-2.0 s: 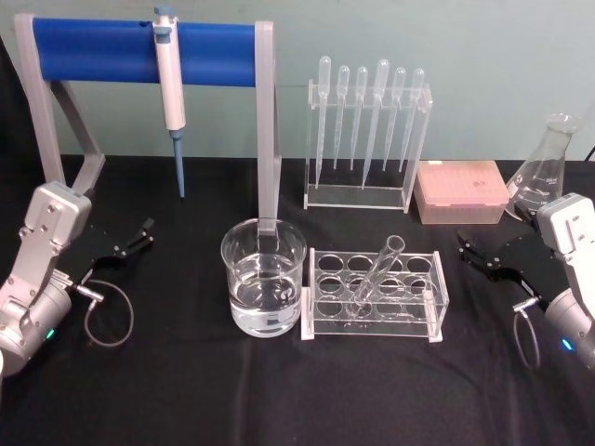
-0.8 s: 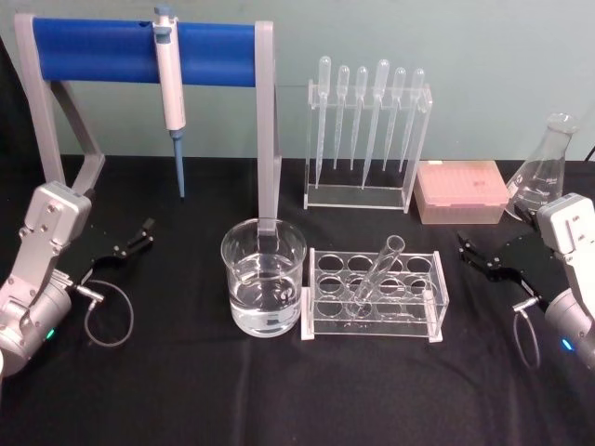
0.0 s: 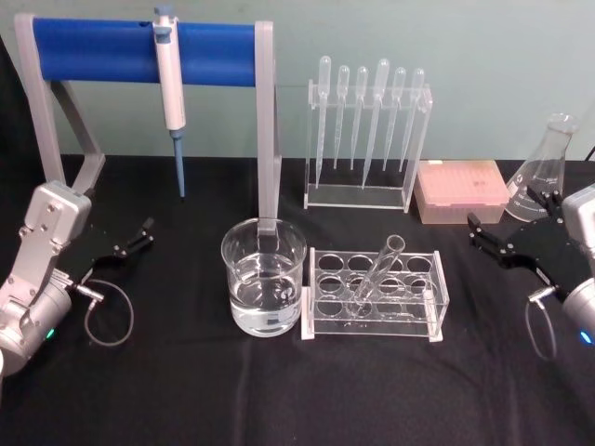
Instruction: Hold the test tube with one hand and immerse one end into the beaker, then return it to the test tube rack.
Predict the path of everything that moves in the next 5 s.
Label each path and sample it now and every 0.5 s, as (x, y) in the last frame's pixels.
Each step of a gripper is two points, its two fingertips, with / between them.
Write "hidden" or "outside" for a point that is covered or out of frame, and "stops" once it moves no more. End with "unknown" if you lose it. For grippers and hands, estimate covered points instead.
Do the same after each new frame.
glass test tube: (376, 276) (376, 276) (376, 276) (376, 276) (376, 276) (376, 276) (376, 276) (377, 275) (380, 268) (380, 246) (376, 227)
robot's right gripper: (473, 223)/(528, 193) (469, 251)/(520, 209) (431, 312)/(464, 257) (396, 305)/(427, 256) (367, 288)/(399, 241) (353, 279)/(385, 232) (353, 275)/(382, 233) (360, 264)/(376, 242) (366, 259)/(374, 248) (363, 234)/(371, 222) (356, 209)/(364, 197)

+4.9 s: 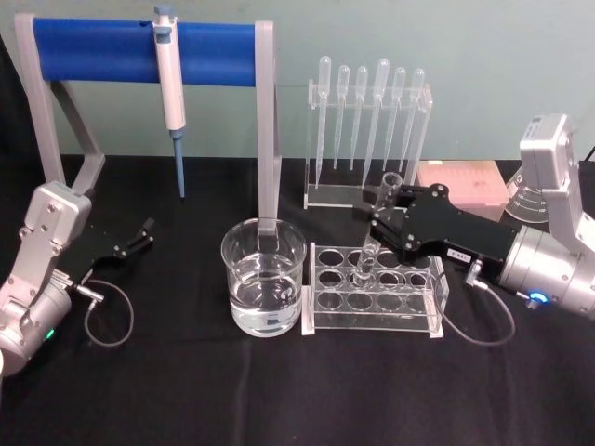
glass test tube: (377, 229) (376, 219) (375, 188) (374, 186) (374, 186) (374, 186) (374, 186) (374, 186) (374, 186) (364, 182) (314, 162)
robot's right gripper: (357, 212)/(365, 200) (356, 199)/(364, 187) (355, 169)/(363, 157) (354, 167)/(362, 155) (354, 168)/(362, 155) (354, 168)/(362, 155) (354, 168)/(362, 155) (354, 168)/(362, 155) (354, 168)/(362, 155) (353, 167)/(361, 155) (298, 135)/(306, 121)

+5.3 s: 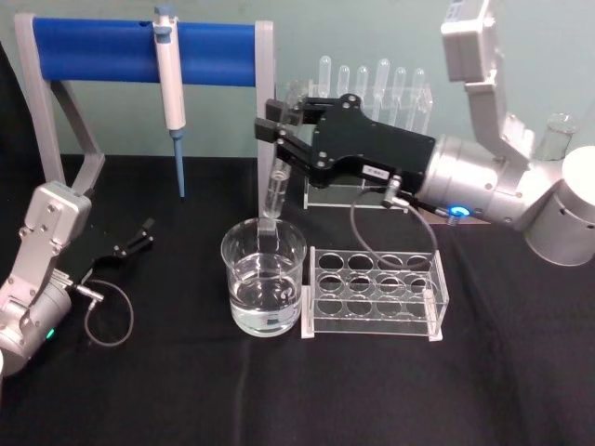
glass test tube: (284, 151) (269, 185) (268, 217) (268, 236) (268, 248) (269, 254) stops
robot's right gripper: (259, 133)/(267, 119) (243, 171)/(250, 158) (246, 199)/(253, 186) (246, 223)/(253, 210) (246, 237)/(253, 224) (248, 243)/(255, 231) stops

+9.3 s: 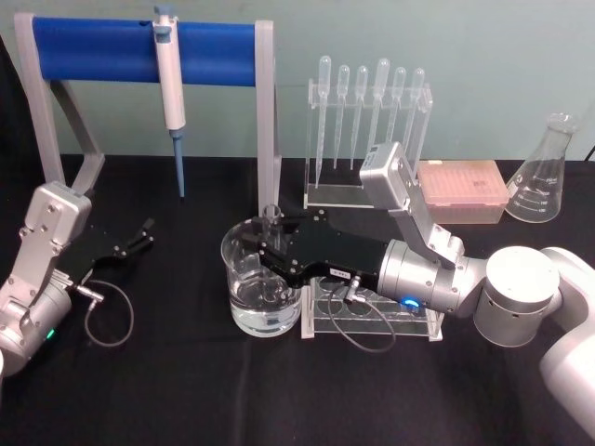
glass test tube: (270, 255) (270, 255) (270, 255) (270, 255) (270, 255) (270, 255) (270, 255) (273, 241) (294, 200) (327, 182) (372, 209)
robot's right gripper: (249, 244)/(256, 231) (249, 244)/(256, 231) (249, 244)/(256, 231) (249, 244)/(256, 231) (249, 244)/(256, 231) (249, 244)/(256, 231) (249, 244)/(256, 231) (250, 235)/(257, 222) (260, 189)/(268, 175) (320, 150)/(328, 136) (366, 194)/(374, 180)

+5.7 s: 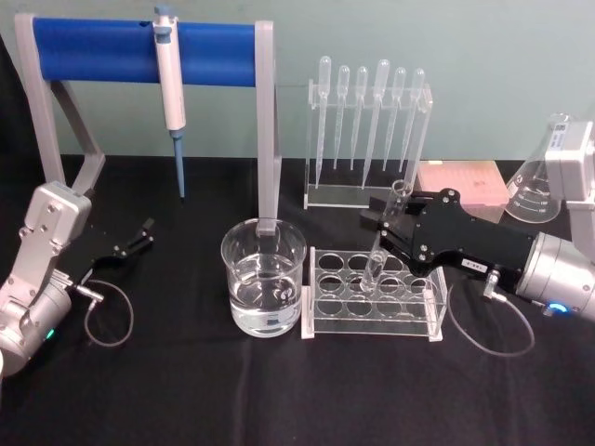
glass test tube: (384, 237) (382, 240) (379, 250) (375, 261) (373, 266) (371, 271) (370, 277) stops
robot's right gripper: (365, 221)/(372, 208) (364, 225)/(371, 212) (360, 235)/(367, 223) (355, 248)/(362, 235) (353, 253)/(360, 241) (349, 257)/(361, 234) (342, 257)/(370, 209) (382, 192)/(428, 146) (443, 186)/(501, 165) (469, 213)/(529, 202) (460, 219)/(519, 207)

